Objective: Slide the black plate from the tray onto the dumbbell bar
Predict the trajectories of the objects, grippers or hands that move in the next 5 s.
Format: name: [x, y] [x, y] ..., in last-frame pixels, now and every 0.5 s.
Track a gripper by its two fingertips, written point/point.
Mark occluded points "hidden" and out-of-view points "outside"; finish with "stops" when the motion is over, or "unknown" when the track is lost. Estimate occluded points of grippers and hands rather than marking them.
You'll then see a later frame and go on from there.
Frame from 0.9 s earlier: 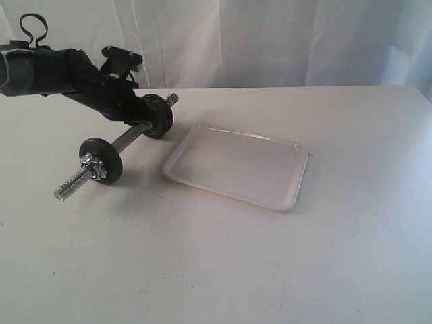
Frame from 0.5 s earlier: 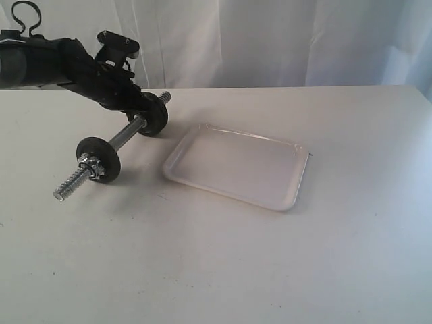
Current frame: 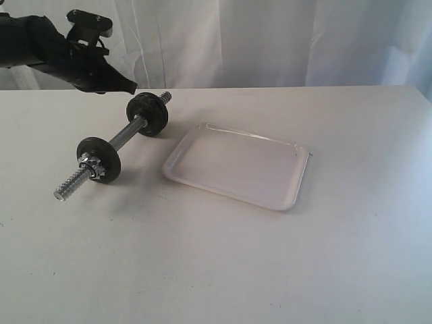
robot's left gripper: [117, 85]/[119, 86] [79, 39]/[82, 40] [20, 129]/[23, 129] [13, 163]/[17, 163] [13, 163]/[16, 163] [13, 163]/[16, 163] [13, 163]/[16, 163] [13, 163]/[16, 163] [12, 163]/[15, 164] outside outside
robot's right gripper: outside outside [381, 130]/[381, 130] [381, 133]/[381, 133] outside outside outside outside stops

